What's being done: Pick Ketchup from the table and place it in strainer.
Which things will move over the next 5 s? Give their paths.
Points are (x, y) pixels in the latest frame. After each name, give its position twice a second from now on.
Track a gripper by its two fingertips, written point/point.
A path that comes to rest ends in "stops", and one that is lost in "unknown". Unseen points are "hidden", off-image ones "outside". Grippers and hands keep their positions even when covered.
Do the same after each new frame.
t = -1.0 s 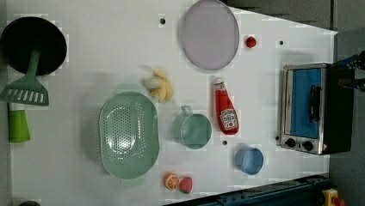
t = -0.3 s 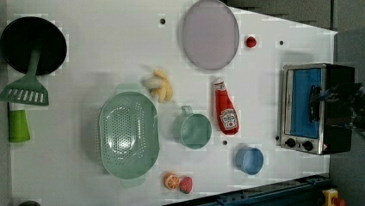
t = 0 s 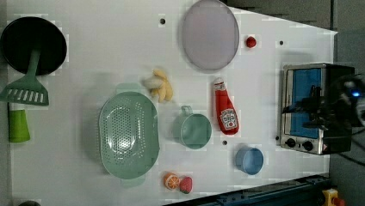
red ketchup bottle: (226, 109) (226, 109) (226, 109) (225, 108) (226, 107) (228, 108) (230, 111) (231, 115) (201, 120) (163, 127) (125, 133)
robot gripper: (282, 111)/(303, 125) (250, 111)/(257, 112) (229, 116)/(234, 116) (220, 117)/(225, 117) (219, 116)/(223, 116) (220, 119)/(224, 120) (220, 124)/(224, 125) (221, 130)/(225, 131) (196, 134)/(200, 136) (164, 138)/(169, 139) (133, 143)/(138, 143)

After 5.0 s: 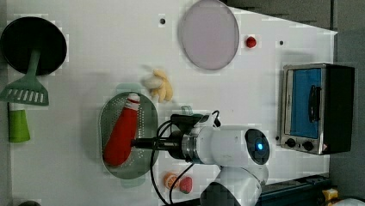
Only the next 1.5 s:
robot gripper: (131, 143)/(136, 143) (211, 114)/(216, 126) (291, 85)/(296, 108) (336, 69)/(340, 98)

